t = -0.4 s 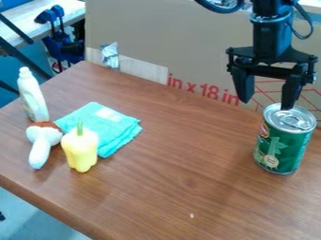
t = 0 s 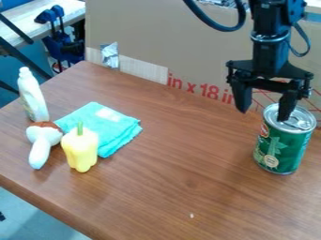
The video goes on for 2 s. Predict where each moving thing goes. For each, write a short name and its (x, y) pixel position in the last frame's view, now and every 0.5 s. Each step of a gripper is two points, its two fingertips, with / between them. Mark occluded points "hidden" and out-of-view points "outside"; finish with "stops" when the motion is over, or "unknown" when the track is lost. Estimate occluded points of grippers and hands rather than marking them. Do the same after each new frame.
green tin can: (284, 139) (284, 139) (287, 137) (289, 147) (292, 164)
robot gripper: (243, 112)/(281, 120) (261, 120)/(300, 130) (255, 114)/(294, 121) (254, 123)/(294, 129) (257, 142)/(299, 147)

